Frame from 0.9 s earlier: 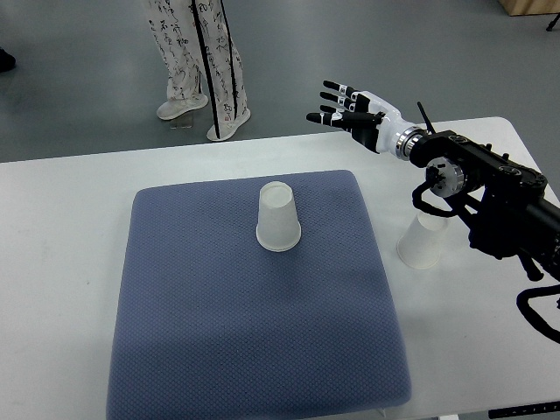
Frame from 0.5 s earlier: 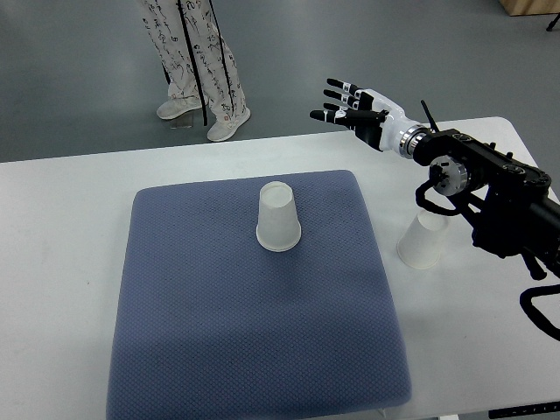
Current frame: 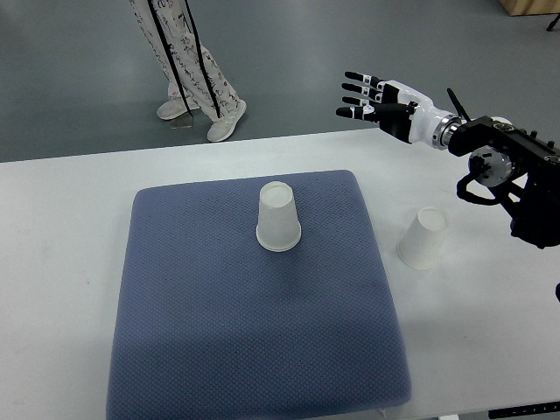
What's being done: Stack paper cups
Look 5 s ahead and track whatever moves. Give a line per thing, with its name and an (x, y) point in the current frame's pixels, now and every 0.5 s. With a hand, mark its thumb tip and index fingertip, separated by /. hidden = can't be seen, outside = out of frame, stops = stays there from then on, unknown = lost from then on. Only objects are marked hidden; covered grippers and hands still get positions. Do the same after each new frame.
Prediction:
white paper cup: (423, 239) (423, 239) (423, 239) (423, 239) (423, 239) (422, 240) (398, 224) (336, 182) (283, 151) (270, 169) (272, 177)
five-fingered robot hand: (364, 116)/(337, 112) (398, 175)/(362, 137) (430, 224)/(388, 167) (441, 245)/(402, 198) (429, 248)/(397, 213) (429, 247)/(403, 219) (405, 229)/(382, 206) (346, 186)/(319, 164) (294, 155)/(263, 134) (278, 172)/(249, 154) (281, 177)/(251, 156)

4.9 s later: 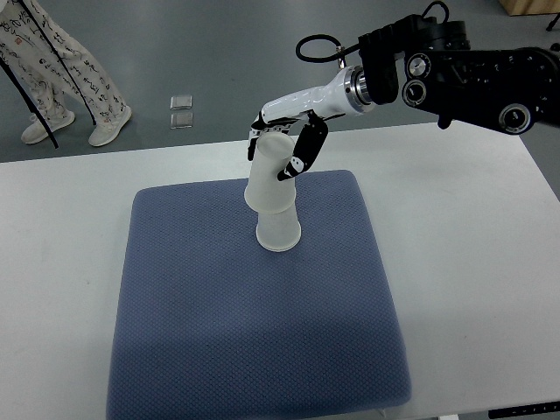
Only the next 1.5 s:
white paper cup: (271, 174) (273, 188) (276, 202) (277, 213)
five-fingered robot hand: (279, 178)/(249, 159) (287, 174)/(257, 141) (295, 171)/(266, 122) (302, 168)/(272, 108)

